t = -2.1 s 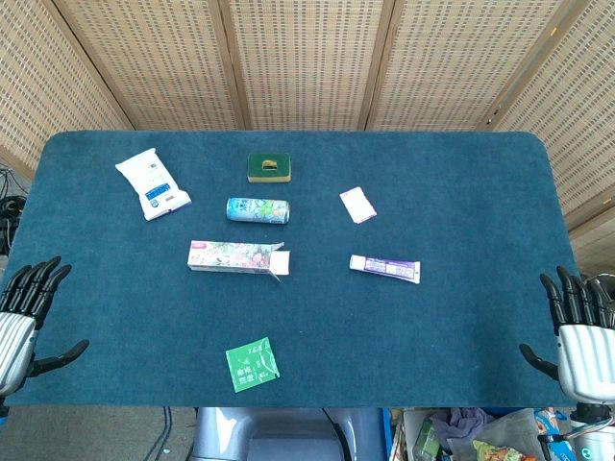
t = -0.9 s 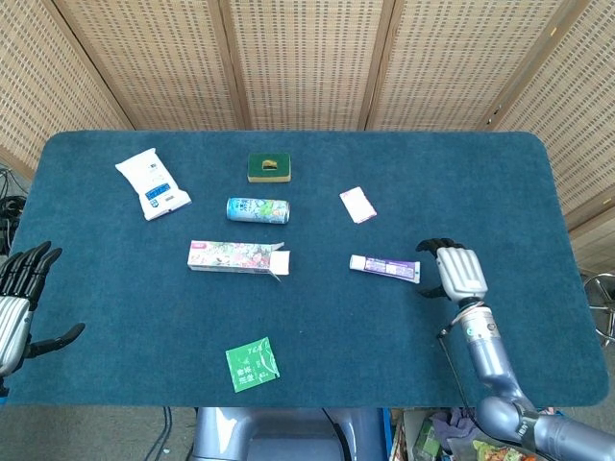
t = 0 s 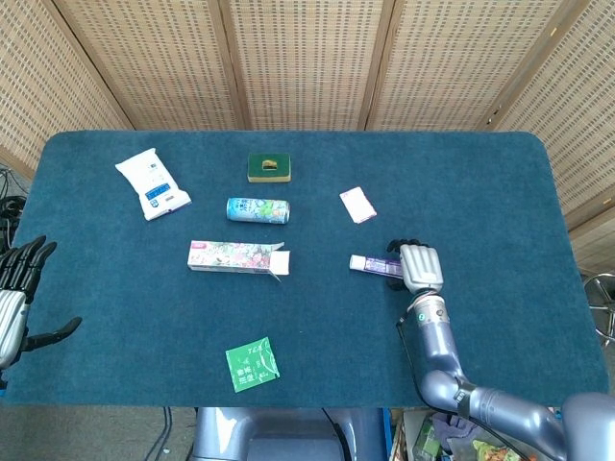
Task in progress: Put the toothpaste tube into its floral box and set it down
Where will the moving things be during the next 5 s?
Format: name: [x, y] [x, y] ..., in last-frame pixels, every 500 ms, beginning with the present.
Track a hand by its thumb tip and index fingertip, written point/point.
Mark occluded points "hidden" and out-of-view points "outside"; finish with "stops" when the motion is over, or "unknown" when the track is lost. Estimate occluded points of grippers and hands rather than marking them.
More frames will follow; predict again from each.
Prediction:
purple toothpaste tube: [385, 268] [385, 268] [386, 271] [383, 272] [388, 271] [402, 267] [409, 263] [417, 257] [421, 258] [421, 265] [412, 275]
floral toothpaste box: [237, 257] [237, 257] [237, 257] [237, 257] [237, 257] [237, 257] [237, 257] [237, 257] [238, 259] [250, 256] [281, 248]
left robot hand: [81, 319]/[57, 244] [82, 318]/[58, 243] [84, 318]/[60, 243] [86, 317]/[64, 243] [101, 311]/[88, 238] [144, 286]/[153, 219] [205, 273]/[227, 217] [230, 276]/[252, 229] [234, 277]/[251, 239] [244, 273]/[260, 239] [271, 263]/[292, 230]
right robot hand: [388, 282]/[387, 250] [390, 282]/[389, 254] [394, 284]/[394, 260] [392, 285]/[393, 262] [399, 284]/[399, 263] [414, 280]/[415, 260] [421, 277]/[422, 257] [427, 272]/[429, 251] [431, 272]/[433, 251] [431, 279]/[432, 257] [426, 288]/[424, 266]

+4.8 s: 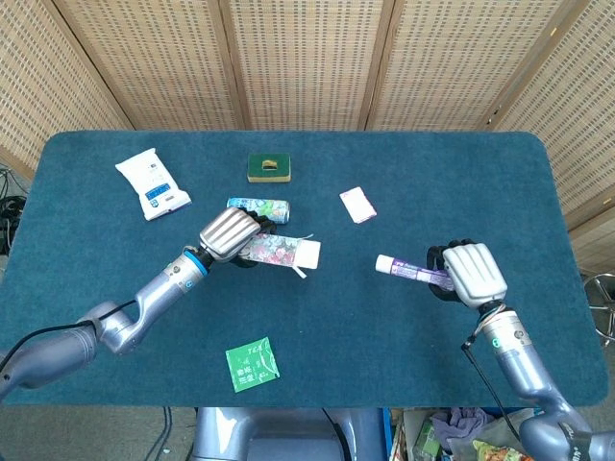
purple toothpaste tube: [417, 273] [406, 278] [399, 277] [403, 276] [403, 274] [405, 273] [409, 268] [409, 266] [407, 263] [396, 261] hidden
floral toothpaste box: [265, 248] [305, 248] [329, 253] [332, 251] [337, 253] [342, 255] [344, 255] [345, 253] [349, 255] [357, 255] [375, 254]
left robot hand: [256, 264]/[275, 230] [294, 262]/[317, 230] [318, 266]/[343, 235] [322, 266]/[346, 233] [327, 268]/[350, 236] [331, 269]/[353, 239] [334, 270]/[356, 238] [335, 269]/[356, 236] [340, 271]/[359, 237] [353, 272]/[370, 236] [371, 273]/[379, 234]
right robot hand: [430, 286]/[429, 264] [420, 291]/[418, 269] [413, 289]/[411, 267] [418, 289]/[416, 267] [420, 286]/[417, 265] [424, 283]/[420, 262] [426, 279]/[424, 259] [425, 278]/[424, 257] [424, 275]/[422, 255] [419, 275]/[415, 254] [438, 265]/[421, 204]

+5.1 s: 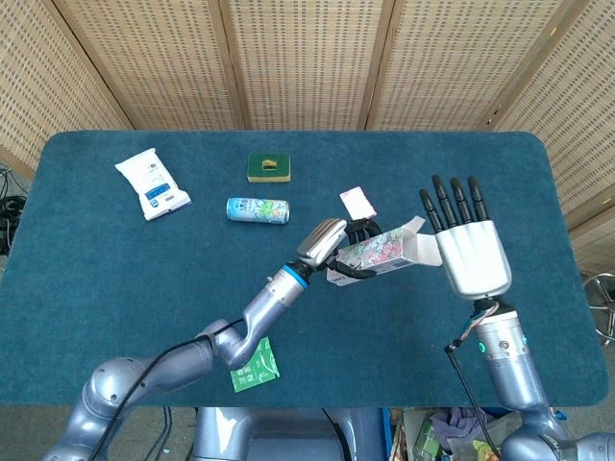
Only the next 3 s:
floral toothpaste box: [379, 254] [365, 245] [315, 246] [261, 250] [244, 260] stops
left robot hand: [375, 274]/[381, 233] [361, 265]/[364, 225] [311, 263]/[322, 228] [256, 266]/[269, 233] [236, 273]/[253, 231] [219, 269]/[238, 210] [199, 262]/[217, 196]
right robot hand: [443, 262]/[423, 191] [499, 245]/[490, 172] [512, 256]/[510, 185] [507, 268]/[506, 197] [505, 271]/[504, 200] [504, 277]/[505, 207] [504, 282]/[506, 213]

